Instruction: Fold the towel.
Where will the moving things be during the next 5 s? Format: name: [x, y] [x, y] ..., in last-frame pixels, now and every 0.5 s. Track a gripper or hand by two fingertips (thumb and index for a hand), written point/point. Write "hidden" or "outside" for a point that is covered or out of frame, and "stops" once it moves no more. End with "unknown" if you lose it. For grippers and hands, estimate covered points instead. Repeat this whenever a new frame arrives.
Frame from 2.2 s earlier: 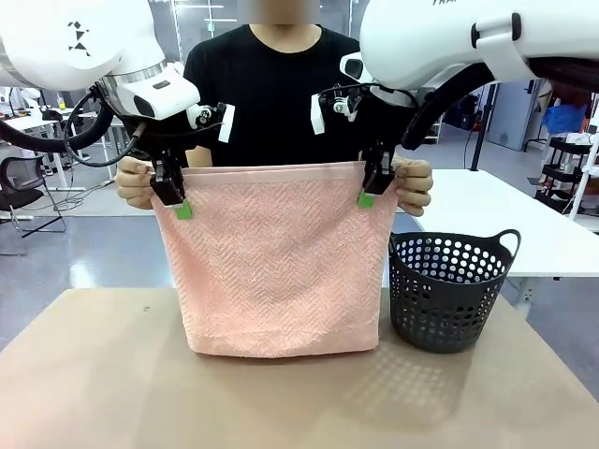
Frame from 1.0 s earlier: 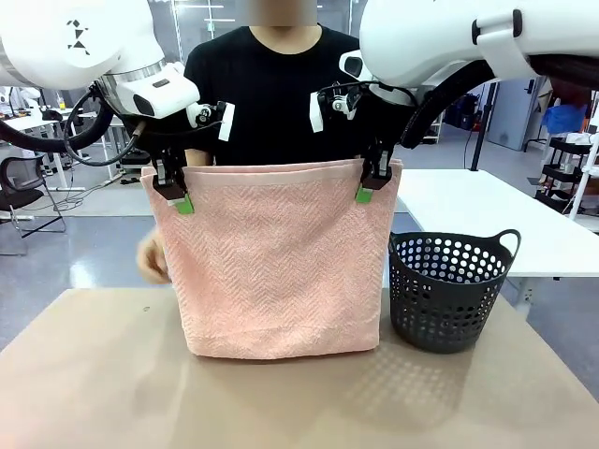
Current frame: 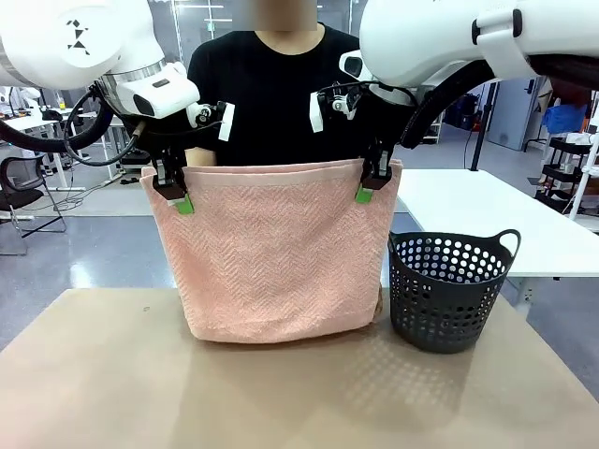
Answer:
pink towel: [275, 250] [274, 224] [274, 220] [275, 222] [276, 225] [276, 224] [277, 223] [276, 223] [274, 225] [268, 256] [258, 306]
hand on the left: outside outside [150, 160]/[145, 172] [149, 166]/[151, 178] [149, 172]/[158, 184] [149, 173]/[159, 186] [150, 174]/[158, 186] [150, 175]/[160, 188] [150, 177]/[164, 191] [162, 218]/[165, 231] [182, 284]/[164, 295]
hand on the right: [369, 299]/[373, 315] outside [391, 155]/[399, 170] [392, 160]/[394, 173] [392, 165]/[389, 176] [391, 166]/[386, 177] [391, 166]/[385, 178] [389, 167]/[383, 180] [387, 169]/[380, 183] [370, 208]/[369, 220] [345, 271]/[353, 280]
robot's left gripper: [189, 211]/[189, 210] [189, 211]/[189, 210] [189, 211]/[189, 210] [189, 211]/[190, 210] [190, 211]/[190, 210] [190, 211]/[190, 210] [187, 218]/[191, 200] [185, 214]/[191, 191] [174, 161]/[174, 129] [82, 88]/[59, 68] [28, 99]/outside
robot's right gripper: [361, 199]/[361, 201] [361, 199]/[361, 201] [361, 199]/[361, 201] [361, 199]/[361, 201] [360, 199]/[360, 201] [360, 199]/[360, 201] [359, 197]/[360, 204] [359, 177]/[361, 200] [372, 113]/[370, 146] [473, 61]/[442, 83] [537, 92]/[496, 109]

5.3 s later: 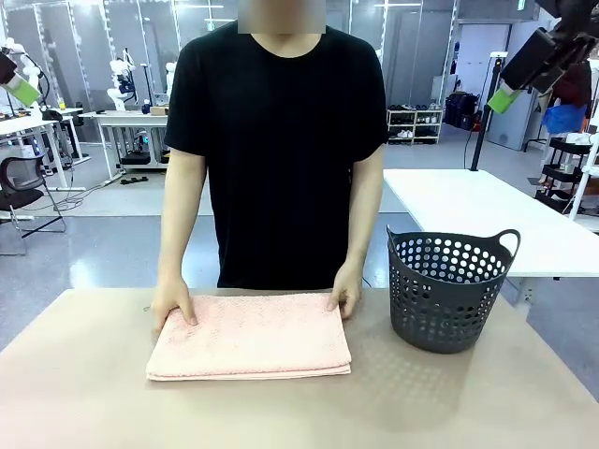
pink towel: [253, 337] [253, 335] [298, 331] [300, 332] [297, 344] [292, 361] [287, 379] stops
black perforated basket: [447, 290] [447, 290] [447, 290] [447, 290] [447, 290] [447, 290] [447, 290] [447, 290] [447, 290] [420, 249] [442, 203]
hand on the left: [194, 324]/[163, 334] [197, 301]/[183, 305] [318, 284]/[310, 293] [314, 285]/[310, 295] [286, 286]/[283, 298] [243, 288]/[237, 299] [200, 290]/[191, 301] [213, 290]/[204, 303] [242, 290]/[234, 304] [315, 289]/[306, 300] [351, 289]/[343, 301]
hand on the right: [329, 310]/[343, 316] [327, 309]/[339, 311] [328, 307]/[339, 311] [322, 295]/[339, 308] [323, 293]/[336, 306] [330, 299]/[331, 306] [337, 304]/[327, 305] [377, 264]/[368, 271] [416, 228]/[410, 239] [414, 215]/[409, 227] [414, 184]/[411, 196]

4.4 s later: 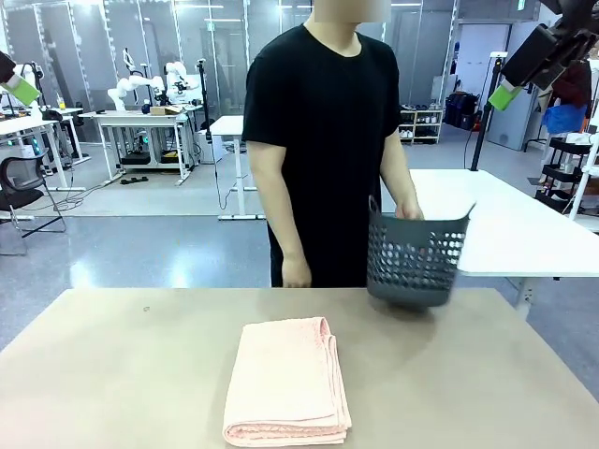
black perforated basket: [416, 258] [438, 212] [447, 182] [458, 180] [475, 179] stops
hand on the left: [308, 289]/[299, 300] [344, 289]/[335, 301] [376, 285]/[365, 294] [391, 265]/[379, 271] [392, 252]/[380, 259] [402, 248]/[389, 256] [402, 244]/[390, 251] [413, 254]/[398, 262] [416, 262]/[400, 269] [414, 265]/[397, 272] [394, 255]/[379, 262]
hand on the right: [414, 221]/[408, 233] [414, 190]/[410, 202] [414, 166]/[412, 177] [430, 159]/[428, 172] [449, 158]/[446, 171] outside outside outside outside outside outside
robot's left gripper: [29, 99]/outside [29, 99]/outside [29, 99]/outside [60, 132]/[22, 126] [131, 258]/[90, 256] [176, 322]/[139, 328] [213, 340]/[181, 352] [235, 339]/[208, 358] [237, 341]/[211, 360] [239, 339]/[214, 359] [247, 346]/[224, 369]

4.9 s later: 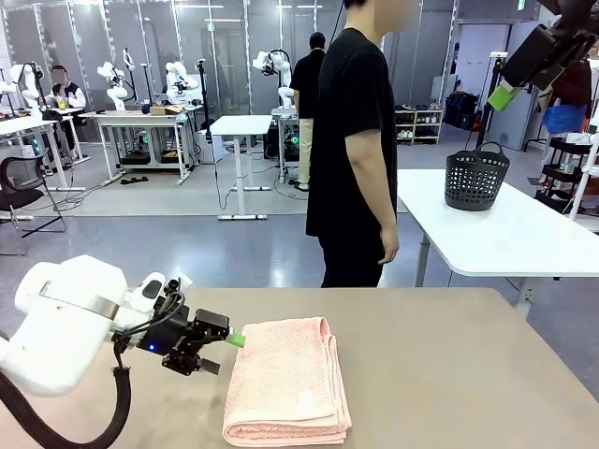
pink towel: [286, 383] [288, 383] [289, 383] [291, 383] [293, 383] [292, 383] [232, 367] [154, 356] [84, 355] [62, 357] [55, 358]
robot's left gripper: [245, 344]/[222, 368] [254, 351]/[233, 375] [263, 364]/[255, 377] [260, 366]/[257, 370] [263, 366]/[260, 370] [261, 366]/[259, 370] [220, 339]/[218, 343] [136, 331]/[134, 335] [55, 333]/[53, 336] [27, 335]/[15, 347] [23, 326]/[3, 338]

